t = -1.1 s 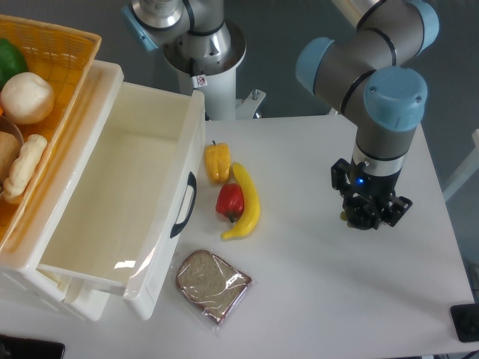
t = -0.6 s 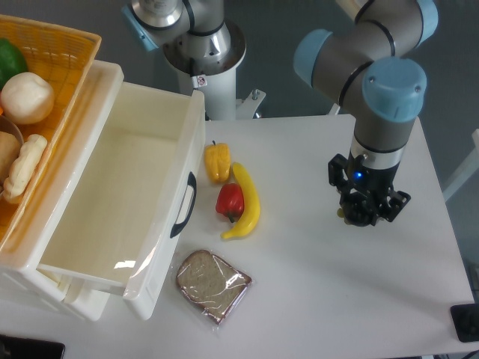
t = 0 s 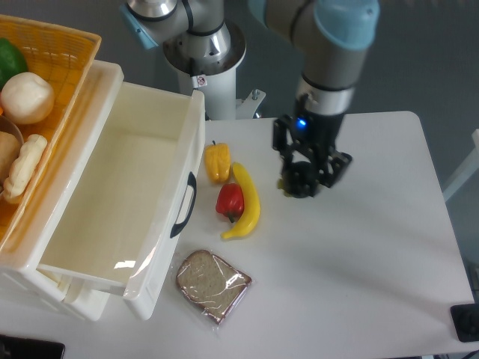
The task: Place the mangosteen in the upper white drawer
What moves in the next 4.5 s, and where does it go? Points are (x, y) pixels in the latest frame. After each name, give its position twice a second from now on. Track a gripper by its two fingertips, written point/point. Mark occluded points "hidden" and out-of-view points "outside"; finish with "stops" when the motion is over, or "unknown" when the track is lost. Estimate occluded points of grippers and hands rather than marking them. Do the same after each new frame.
dark mangosteen with green cap: (298, 180) (242, 168) (174, 159) (143, 171) (120, 182) (136, 191) (151, 197) stops
gripper: (303, 182)/(302, 181) (243, 172)/(242, 172) (178, 161)/(178, 161) (144, 177)/(142, 174) (124, 190)/(118, 176) (128, 202)/(113, 165) (127, 205)/(112, 166) (196, 204)/(168, 168) (318, 211)/(275, 187) (379, 218)/(338, 197)

